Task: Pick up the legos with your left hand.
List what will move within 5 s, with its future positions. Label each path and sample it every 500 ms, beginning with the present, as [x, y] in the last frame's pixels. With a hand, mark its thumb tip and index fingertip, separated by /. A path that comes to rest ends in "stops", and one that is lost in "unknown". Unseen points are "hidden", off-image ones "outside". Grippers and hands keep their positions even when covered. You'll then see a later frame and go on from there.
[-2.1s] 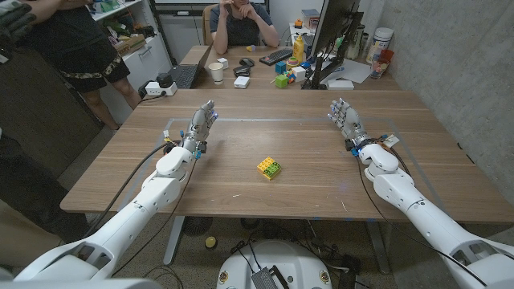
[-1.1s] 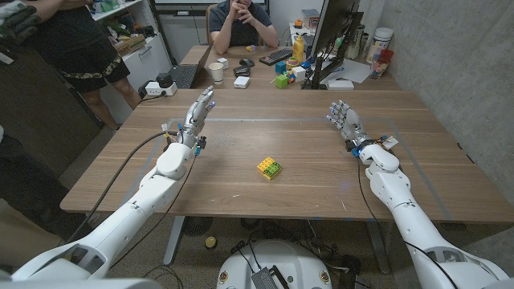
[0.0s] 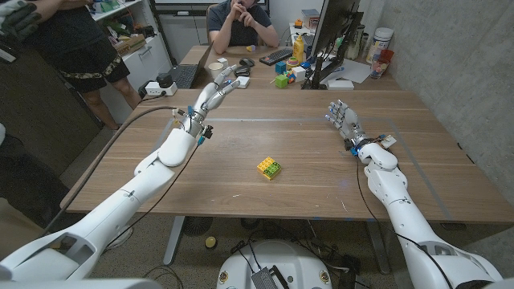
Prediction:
left robot hand: [239, 82]/[235, 67] [253, 85]/[253, 64] [269, 91]/[270, 65] [281, 98]/[288, 70] [290, 109]/[303, 80] [291, 118]/[306, 91] [292, 128]/[308, 101] [291, 137]/[309, 112] [286, 145]/[305, 122] [281, 153]/[300, 131] [275, 158]/[296, 139]

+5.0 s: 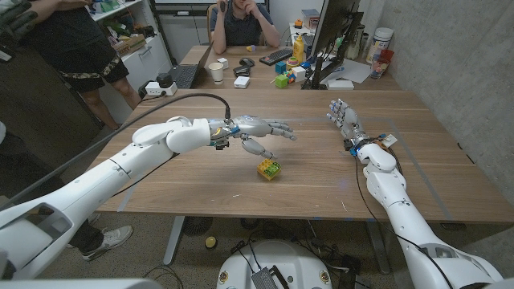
left robot hand: [275, 158]/[296, 139] [272, 165]/[293, 148] [268, 169]/[290, 153] [262, 172]/[285, 158] [255, 175]/[279, 164] [260, 177]/[281, 167] [264, 178]/[283, 169] [267, 179]/[282, 172] [267, 180]/[279, 174] [267, 180]/[277, 175] [263, 178]/[272, 173]

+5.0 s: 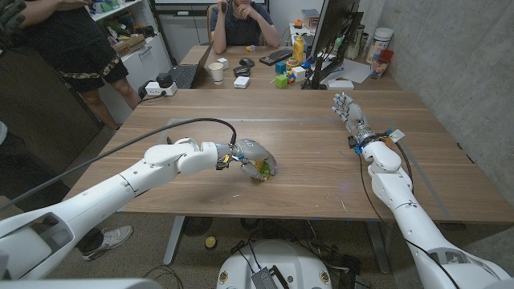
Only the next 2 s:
yellow and green lego block: [261, 169] [259, 159] [259, 149] [258, 142] [257, 136]
left robot hand: [263, 178]/[272, 173] [263, 168]/[271, 161] [263, 159]/[270, 152] [263, 152]/[270, 145] [262, 145]/[269, 137]

